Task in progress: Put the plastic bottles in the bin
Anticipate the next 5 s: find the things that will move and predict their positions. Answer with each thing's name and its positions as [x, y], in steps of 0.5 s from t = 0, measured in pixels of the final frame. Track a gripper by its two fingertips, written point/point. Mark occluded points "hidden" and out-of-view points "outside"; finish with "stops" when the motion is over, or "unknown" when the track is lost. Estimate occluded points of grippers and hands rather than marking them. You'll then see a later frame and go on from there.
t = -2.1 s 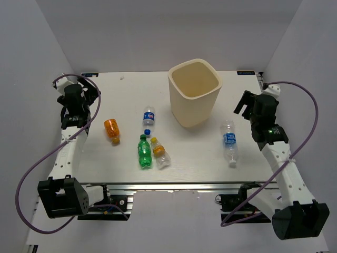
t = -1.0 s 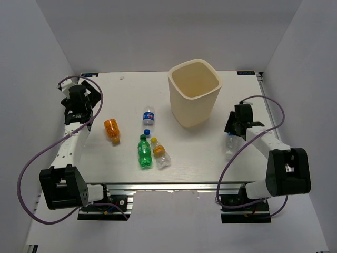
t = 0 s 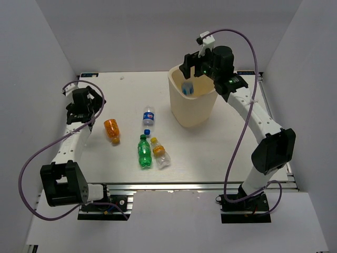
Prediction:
clear water bottle with white cap: [187, 87] [202, 93] [203, 93] [203, 93] [203, 93] [203, 93] [203, 93] [203, 93] [201, 93] [196, 94] hidden
orange bottle: [112, 131] [114, 130] [118, 129] [139, 87] [178, 54] [189, 91] [192, 95] stops
clear bottle with yellow cap: [160, 153] [160, 153] [160, 153] [160, 153] [160, 153] [160, 153] [159, 153] [164, 148] [156, 124] [188, 87] [195, 91]
robot's left gripper: [87, 111]/[100, 99] [99, 123]/[112, 113] [114, 130]/[122, 125] [128, 86]/[138, 82] [179, 43]/[191, 42] [178, 49]/[194, 50] [111, 90]/[126, 82] [106, 110]/[120, 101] [110, 110]/[124, 100] [115, 115]/[128, 105] [135, 139]/[150, 134]
robot's right gripper: [180, 66]/[195, 59] [220, 68]/[240, 67] [238, 82]/[257, 86] [237, 102]/[254, 107] [215, 113]/[229, 109] [188, 136]/[198, 126] [157, 151]/[165, 139] [159, 155]/[168, 147] [151, 130]/[159, 123] [179, 72]/[196, 68] [216, 69]/[235, 69]

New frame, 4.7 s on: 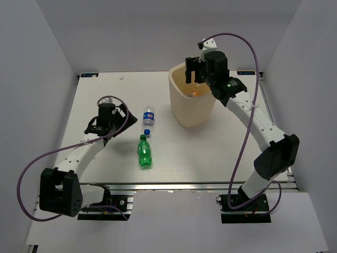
green bottle: [144, 152] [144, 152] [142, 151] [141, 121] [166, 76] hidden hidden hidden hidden hidden hidden
small Pepsi bottle with blue cap: [148, 120] [148, 120] [148, 120] [148, 120] [148, 120] [148, 120] [148, 120] [148, 119] [147, 102] [180, 87] [197, 87]
robot's left gripper: [124, 128]/[136, 119] [133, 146]/[148, 142] [137, 154]/[151, 151] [131, 139]/[140, 136] [165, 63]/[174, 61] [185, 62]/[199, 63] [127, 81]/[143, 76] [141, 117]/[155, 115] [145, 105]/[153, 103] [180, 46]/[188, 48] [188, 55]/[201, 59]
robot's right gripper: [186, 72]/[204, 68] [239, 83]/[257, 89] [241, 94]/[258, 102] [244, 96]/[261, 104] [246, 99]/[264, 105] [245, 101]/[263, 106] [247, 102]/[264, 108] [250, 98]/[267, 105] stops

